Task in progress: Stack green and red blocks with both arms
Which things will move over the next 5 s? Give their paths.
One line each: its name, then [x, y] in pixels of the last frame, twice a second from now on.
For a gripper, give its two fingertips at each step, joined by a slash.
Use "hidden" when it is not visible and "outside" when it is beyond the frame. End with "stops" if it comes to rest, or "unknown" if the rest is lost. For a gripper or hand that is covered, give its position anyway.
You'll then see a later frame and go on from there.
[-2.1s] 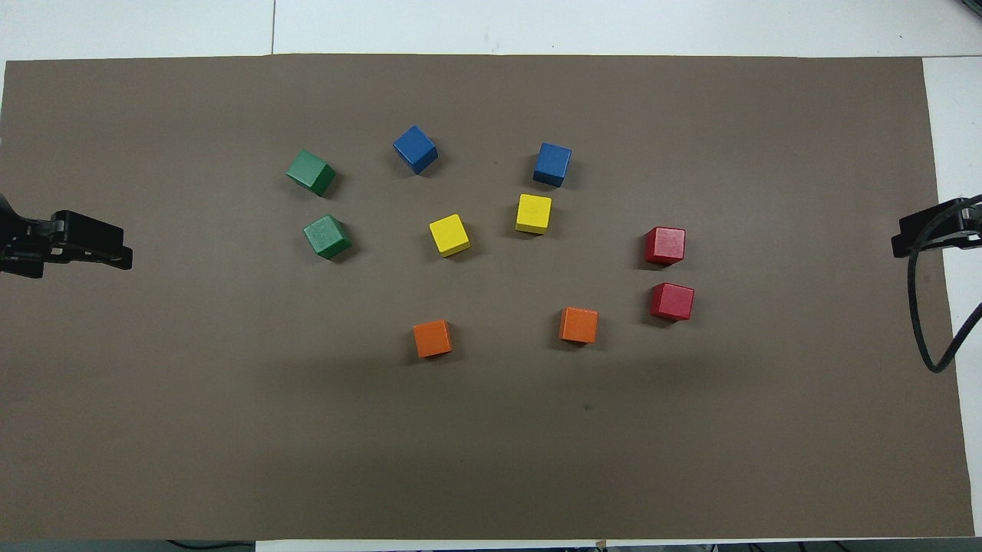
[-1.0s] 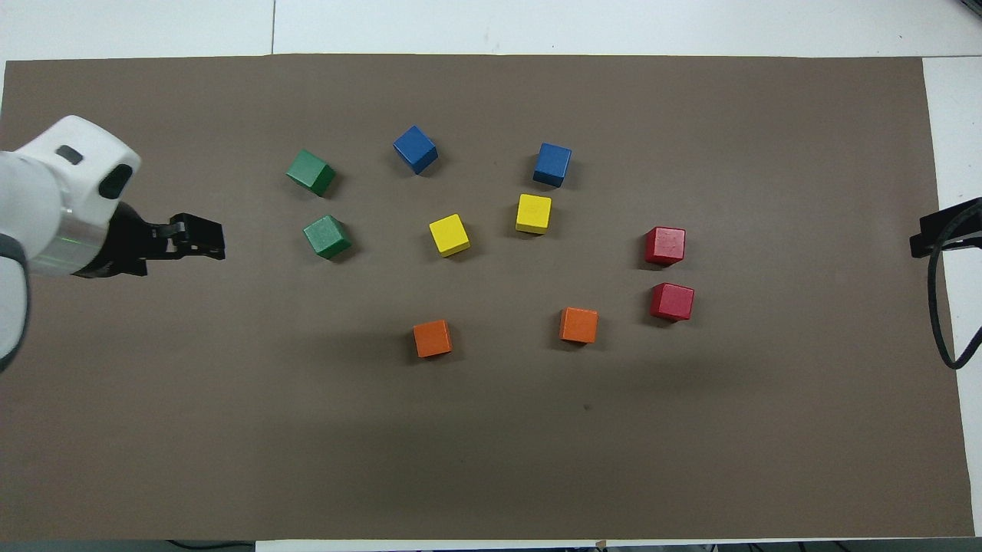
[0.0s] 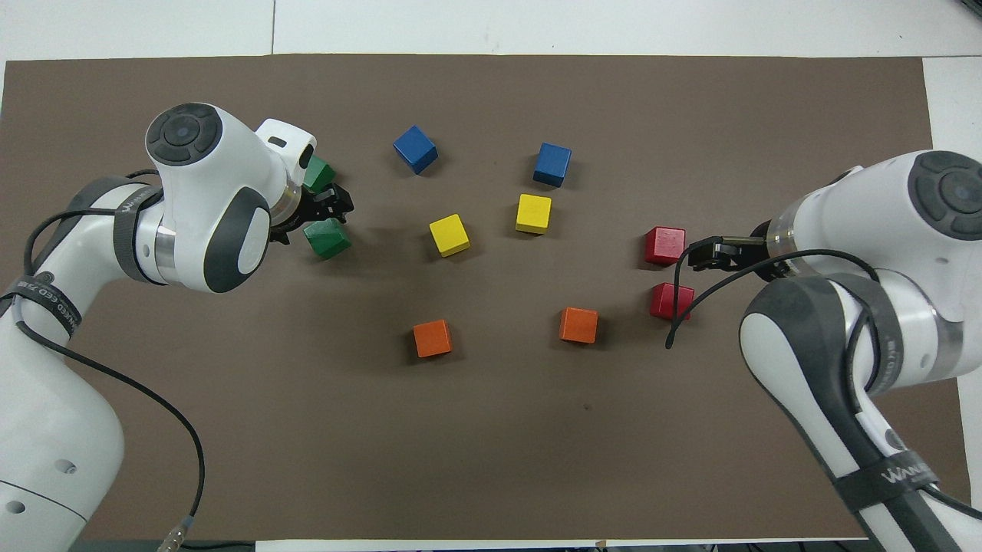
green block: [327, 236] [327, 236] [327, 236] [329, 239] [329, 239] [304, 234] [165, 240] [133, 248] stops
red block: [671, 302] [671, 302] [671, 302] [671, 302] [674, 302] [734, 297] [808, 279] [803, 277] [798, 278] [798, 278] hidden
robot's left gripper: [338, 214]/[287, 235] [340, 204]/[295, 232] [343, 213]/[300, 244] [345, 217]/[308, 245] [341, 225]/[317, 244] [322, 218]/[297, 234] [177, 230]/[145, 236] [151, 248]/[121, 245] [144, 248]/[114, 248] [148, 244]/[105, 245] [141, 197]/[78, 193]
robot's right gripper: [759, 270]/[696, 263] [722, 292]/[664, 283] [703, 305]/[647, 297] [695, 305]/[642, 296] [687, 305]/[655, 299] [761, 294]/[728, 292] [842, 277]/[809, 281] [819, 274]/[788, 278] [832, 272]/[780, 278] [823, 264]/[763, 267] [741, 232]/[684, 229]

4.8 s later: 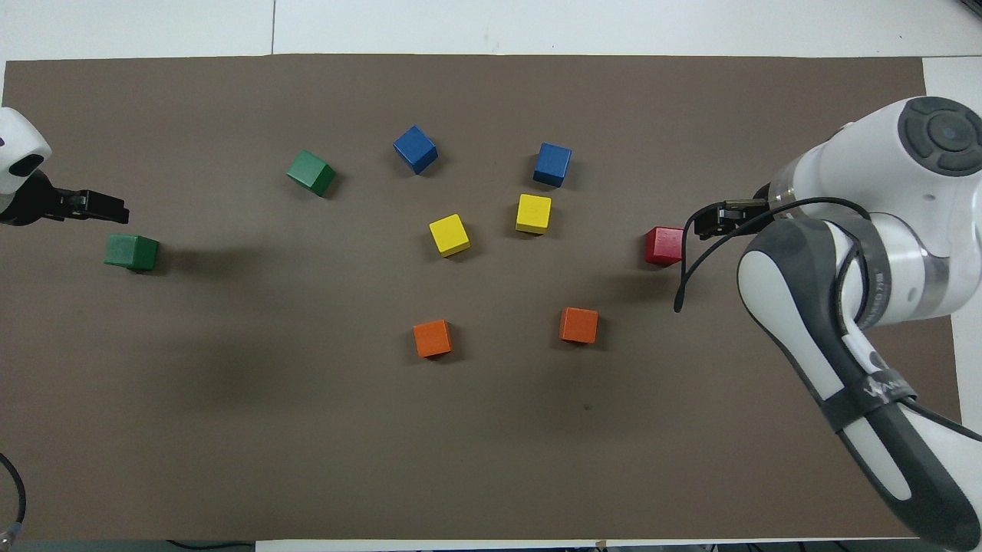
green block: [311, 172] [311, 172] [311, 172] [311, 172] [314, 176] [312, 181] [194, 182] [100, 215] [104, 241] stops
red block: [664, 245] [664, 245] [664, 245] [664, 245] [678, 251] [752, 261] [820, 279] [826, 282] [824, 278] stops
robot's left gripper: [120, 216]/[60, 214] [248, 182]/[190, 172] [319, 164]/[268, 151] [336, 173]/[287, 157] [335, 175]/[292, 157] [327, 178]/[300, 167] [234, 173]/[202, 166] [118, 212]/[84, 211] [128, 234]/[95, 234] [131, 238]/[99, 238] [136, 239]/[98, 237]
robot's right gripper: [770, 235]/[708, 233] [720, 240]/[664, 234] [710, 249]/[656, 241] [698, 249]/[645, 242] [683, 249]/[653, 244] [766, 258]/[731, 258] [847, 281]/[812, 284] [838, 282]/[806, 284] [840, 277]/[808, 278] [837, 270]/[805, 273] [835, 269]/[803, 272]

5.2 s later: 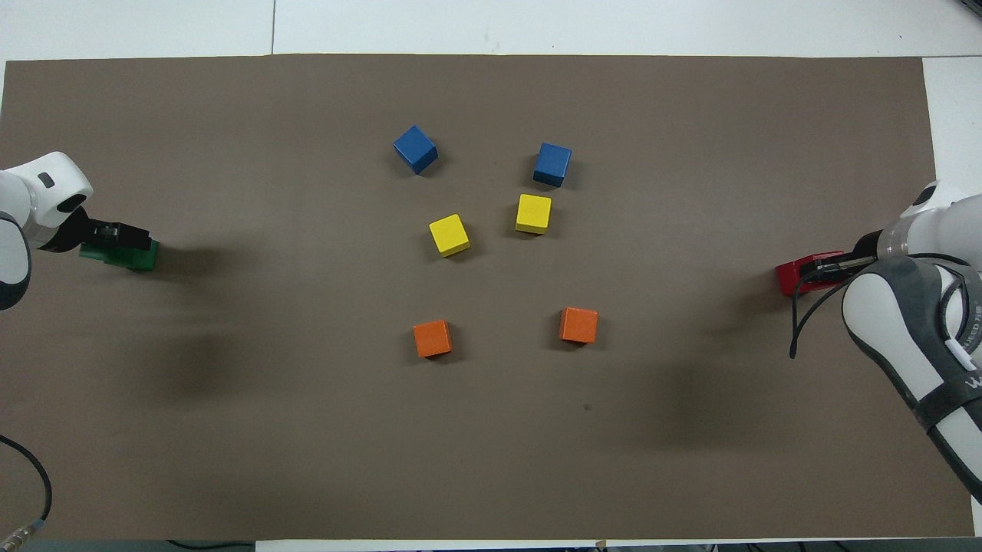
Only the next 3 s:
robot's left gripper: [142, 241]/[89, 237] [103, 218]/[43, 213] [37, 201]/outside [56, 223]/outside [73, 235]/outside [99, 241]/[18, 244] [101, 245]/[20, 247]
robot's right gripper: [834, 269]/[803, 273] [834, 268]/[803, 274] [834, 268]/[803, 273] [838, 269]/[798, 275] [849, 277]/[792, 281] [907, 266]/[833, 273] [964, 281]/[883, 286]

